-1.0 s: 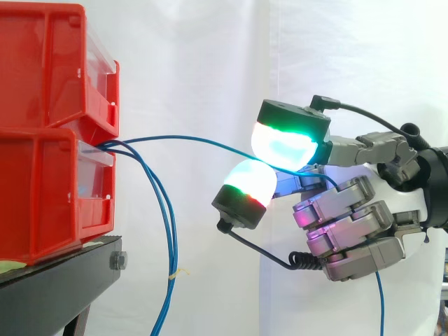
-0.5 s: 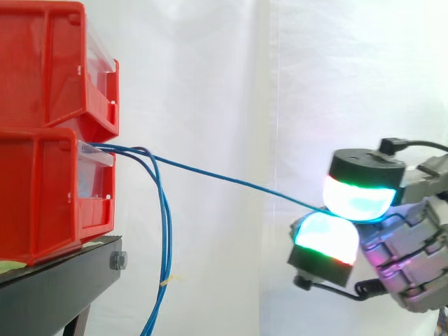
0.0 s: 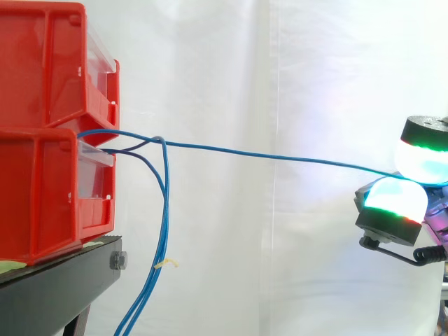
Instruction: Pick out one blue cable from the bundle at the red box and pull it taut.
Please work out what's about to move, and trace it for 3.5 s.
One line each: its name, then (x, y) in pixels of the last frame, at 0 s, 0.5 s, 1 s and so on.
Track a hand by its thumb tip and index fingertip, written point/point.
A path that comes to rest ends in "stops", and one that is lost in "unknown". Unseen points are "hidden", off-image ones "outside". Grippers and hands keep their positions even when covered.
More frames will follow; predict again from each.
blue cable: (262, 155) (263, 129) stops
blue cable: (166, 211) (156, 209) (149, 209) (152, 209) stops
robot hand with glowing fingertips: (419, 174)/(402, 186) (412, 148)/(389, 156) stops

